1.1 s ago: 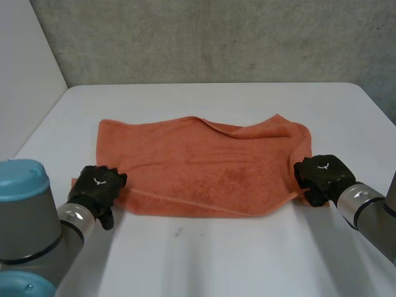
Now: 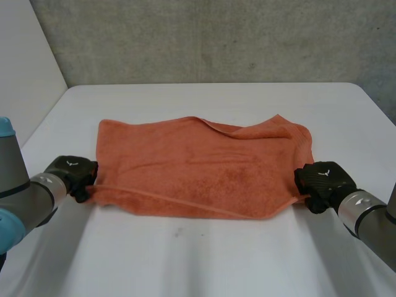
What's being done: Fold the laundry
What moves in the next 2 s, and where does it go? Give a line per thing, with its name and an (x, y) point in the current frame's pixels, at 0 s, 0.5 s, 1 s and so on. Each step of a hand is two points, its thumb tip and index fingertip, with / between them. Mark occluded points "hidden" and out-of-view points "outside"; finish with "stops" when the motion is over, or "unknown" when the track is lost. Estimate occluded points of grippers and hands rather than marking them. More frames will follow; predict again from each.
orange towel: (205, 170) (205, 161) (204, 163) stops
left hand: (84, 198)/(91, 184) (72, 162)/(74, 152) (61, 155)/(62, 145) (64, 158)/(65, 148) (65, 159)/(67, 149)
right hand: (308, 202)/(303, 192) (323, 199)/(318, 177) (325, 210)/(316, 189) (324, 207)/(317, 190) (326, 203)/(321, 194)

